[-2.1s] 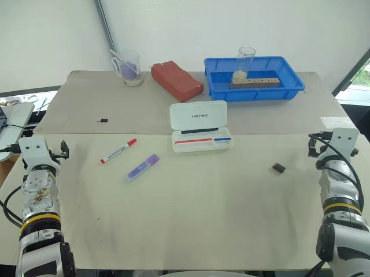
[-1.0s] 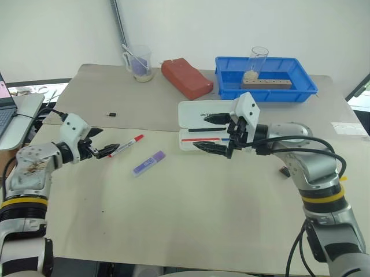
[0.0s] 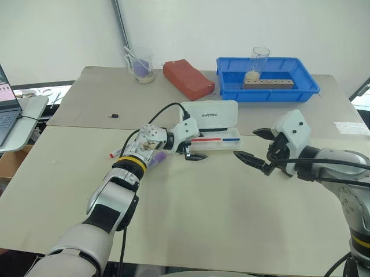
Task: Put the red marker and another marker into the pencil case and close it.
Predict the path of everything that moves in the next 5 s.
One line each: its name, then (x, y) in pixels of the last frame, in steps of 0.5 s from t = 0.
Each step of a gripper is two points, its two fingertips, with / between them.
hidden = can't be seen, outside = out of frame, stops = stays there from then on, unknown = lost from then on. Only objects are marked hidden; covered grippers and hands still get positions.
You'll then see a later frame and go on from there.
white pencil case: (210, 126) (211, 135) (211, 147) (210, 154) (209, 156) stops
red-capped white marker: (128, 146) (128, 146) (129, 146) (128, 146) (128, 146) (128, 146) (128, 146) (129, 145) (128, 144) (147, 126) (199, 152)
left gripper: (208, 156)/(198, 136) (203, 165)/(200, 151) (198, 174)/(196, 167) (194, 179)/(192, 171) (193, 178)/(191, 161) (192, 178)/(190, 151) (161, 145)/(149, 126) (135, 147)/(120, 136) (129, 147)/(125, 143) (145, 131)/(142, 125) (195, 155)/(194, 149)
right gripper: (233, 152)/(253, 132) (235, 164)/(252, 143) (235, 180)/(249, 157) (234, 187)/(246, 162) (232, 179)/(244, 154) (231, 172)/(241, 147) (206, 160)/(217, 132) (184, 152)/(197, 122) (190, 149)/(203, 121) (221, 166)/(234, 141) (222, 172)/(236, 148)

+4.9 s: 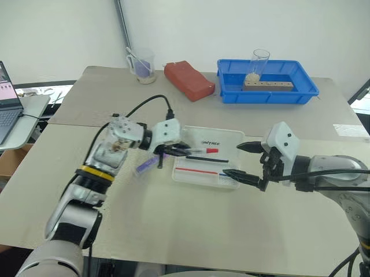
red-capped white marker: (196, 151) (210, 159) (205, 164) stops
purple marker: (150, 164) (150, 164) (149, 164) (149, 164) (151, 163) (154, 143) (196, 171) (196, 171) (196, 175) stops
left gripper: (193, 153)/(191, 147) (205, 162)/(205, 156) (204, 170)/(206, 145) (182, 163)/(180, 145) (160, 166)/(154, 157) (158, 148)/(153, 140) (195, 177)/(195, 166) (196, 177)/(196, 166) (192, 181)/(195, 158) (214, 155)/(217, 122) (223, 167)/(228, 132)
right gripper: (223, 171)/(236, 147) (220, 174)/(236, 152) (220, 173)/(236, 149) (212, 177)/(224, 150) (203, 181)/(211, 151) (217, 179)/(227, 152) (225, 185)/(238, 160) (224, 186)/(238, 162) (232, 184)/(246, 161) (275, 175)/(291, 159) (277, 180)/(291, 165)

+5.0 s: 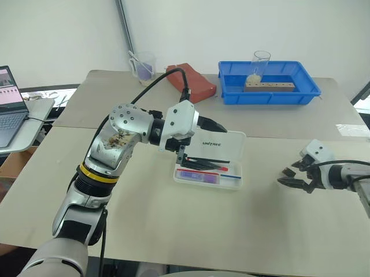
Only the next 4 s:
white pencil case: (210, 158) (209, 158) (213, 158) (211, 158) (211, 158) (212, 158) (213, 160) (215, 169) (214, 177)
red-capped white marker: (208, 164) (207, 164) (210, 164) (209, 164) (209, 164) (209, 164) (210, 167) (212, 171) hidden
purple marker: (198, 177) (197, 177) (201, 177) (199, 176) (199, 176) (199, 177) (200, 178) (203, 182) hidden
small black eraser: (288, 173) (287, 173) (237, 173) (234, 177) (231, 183) (231, 183) (233, 184) (236, 188) hidden
left gripper: (223, 167)/(228, 132) (218, 165)/(223, 130) (188, 182)/(195, 151) (192, 188)/(199, 155) (190, 184)/(196, 151) (191, 113)/(188, 107) (191, 125)/(190, 122) (196, 150)/(194, 147) (197, 175)/(195, 171)
right gripper: (277, 180)/(291, 165) (282, 175)/(286, 170) (232, 177)/(235, 170) (230, 180)/(232, 174) (229, 185)/(233, 160) (232, 155)/(248, 131) (232, 155)/(250, 131) (235, 166)/(250, 141) (238, 183)/(250, 156)

